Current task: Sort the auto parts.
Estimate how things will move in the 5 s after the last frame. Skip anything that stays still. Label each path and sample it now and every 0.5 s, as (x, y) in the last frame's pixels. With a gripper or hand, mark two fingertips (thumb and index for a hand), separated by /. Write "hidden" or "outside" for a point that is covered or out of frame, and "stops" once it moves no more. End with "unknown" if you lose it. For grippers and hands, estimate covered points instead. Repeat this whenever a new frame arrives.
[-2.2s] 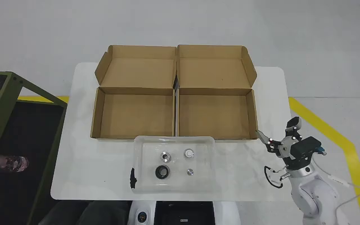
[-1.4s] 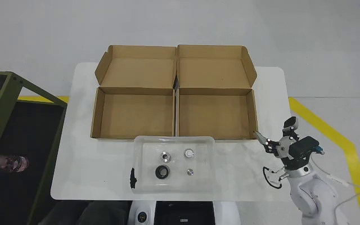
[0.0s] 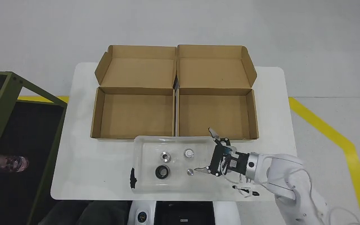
small white bottle: (189, 154) (189, 154) hidden hidden hidden (183, 156) (189, 143) (197, 126) (197, 110) (192, 100) (191, 102)
robot's right gripper: (195, 172)/(207, 131) (186, 179)/(194, 138) (182, 181)/(187, 144) (183, 166)/(186, 147) (183, 159)/(185, 148) (177, 162)/(179, 150) (179, 153)/(182, 139) (192, 132)/(196, 119) (192, 109)/(197, 99) (188, 101)/(194, 93) (187, 102)/(192, 94)

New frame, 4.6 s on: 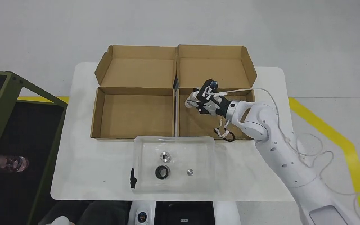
small metal plug: (190, 172) (190, 172) (190, 172) (190, 172) hidden hidden hidden (190, 172) (188, 173) (182, 172) (173, 165)
robot's right gripper: (188, 101)/(193, 93) (186, 105)/(193, 93) (184, 111)/(202, 82) (183, 135)/(196, 96) (181, 168)/(187, 126) (182, 179)/(184, 145) (186, 183)/(186, 154) (187, 180)/(187, 160) (187, 177)/(187, 167) (177, 177)/(177, 171) (169, 167)/(169, 161)

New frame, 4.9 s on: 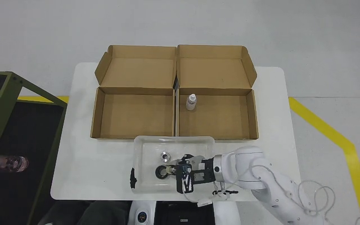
small metal plug: (171, 169) (183, 150) (195, 130) (205, 113) (207, 108) (207, 108) hidden hidden hidden (206, 106) (206, 106)
robot's right gripper: (169, 173)/(169, 167) (180, 147)/(181, 141) (194, 129)/(196, 123) (202, 115)/(204, 110) (203, 108)/(205, 105) (202, 109)/(204, 105) (202, 108)/(204, 105) (198, 112)/(207, 98) (197, 113)/(207, 97) (187, 134)/(195, 110) (170, 155)/(175, 131)

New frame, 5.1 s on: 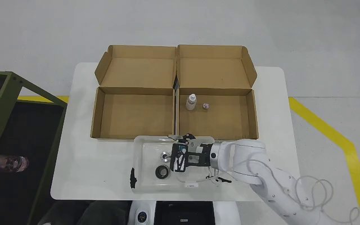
silver metal bushing: (165, 157) (165, 157) (165, 157) hidden hidden hidden hidden hidden (150, 154) (150, 135) (149, 116)
robot's right gripper: (168, 160)/(171, 135) (164, 165)/(165, 145) (167, 163)/(168, 144) (165, 166)/(166, 147) (163, 166)/(164, 147) (162, 164)/(163, 149) (157, 164)/(158, 152) (150, 167)/(150, 154) (146, 162)/(147, 148) (142, 143)/(145, 129) (144, 118)/(148, 105)

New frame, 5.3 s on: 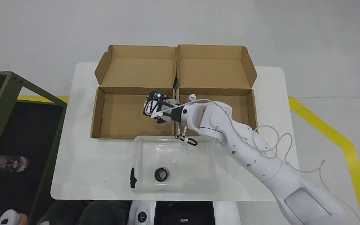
silver metal bushing: (149, 105) hidden hidden hidden hidden hidden hidden (159, 105) stops
white handheld controller: (10, 218) (20, 215) (30, 211) (24, 213) (18, 215) hidden hidden hidden hidden hidden hidden
human hand: (22, 215)/(2, 223) (32, 209)/(10, 219) (42, 204)/(19, 214) (36, 206)/(13, 218) (30, 209)/(7, 222) outside outside outside outside outside outside
robot's right gripper: (145, 112)/(149, 100) (150, 106)/(154, 96) (153, 107)/(157, 98) (154, 110)/(159, 99) (149, 108)/(155, 94) (139, 118)/(145, 98) (139, 154)/(142, 125) (150, 175)/(150, 146) (159, 184)/(157, 157) (160, 189)/(158, 162) (160, 183)/(158, 159)

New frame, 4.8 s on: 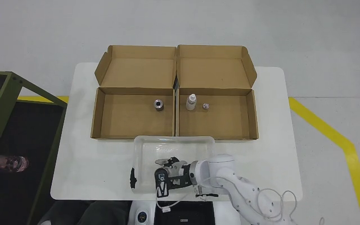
black bearing ring: (161, 174) (160, 173) (154, 172) (151, 169) (150, 160) (150, 147) (152, 131) (155, 116) (155, 117) stops
robot's right gripper: (160, 186)/(159, 160) (158, 183)/(157, 160) (154, 181)/(153, 163) (150, 179)/(149, 160) (148, 171)/(148, 152) (147, 156)/(148, 136) (153, 131)/(157, 113) (151, 126)/(155, 110) (151, 125)/(155, 110) (152, 125)/(156, 111) (154, 127)/(157, 111)

